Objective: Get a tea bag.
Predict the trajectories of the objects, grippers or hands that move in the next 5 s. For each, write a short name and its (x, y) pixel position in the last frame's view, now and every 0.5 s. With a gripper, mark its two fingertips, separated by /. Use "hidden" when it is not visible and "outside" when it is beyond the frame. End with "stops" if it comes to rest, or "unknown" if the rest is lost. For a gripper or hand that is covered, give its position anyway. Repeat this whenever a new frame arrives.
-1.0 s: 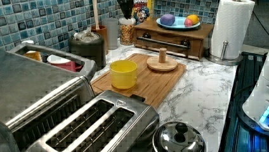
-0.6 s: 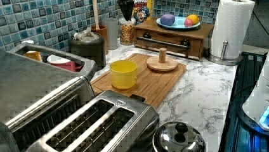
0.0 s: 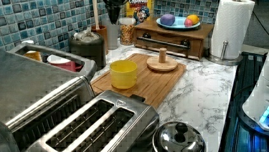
robot gripper: (113, 24)/(115, 24) (107, 21)/(113, 21) (94, 21)/(116, 21) (87, 24)/(108, 24) (83, 25)/(105, 25) (82, 26)/(96, 26) (85, 24)/(93, 25) (87, 21)/(92, 22) (90, 19)/(92, 20) (99, 18)/(101, 19) (108, 17)/(110, 17)

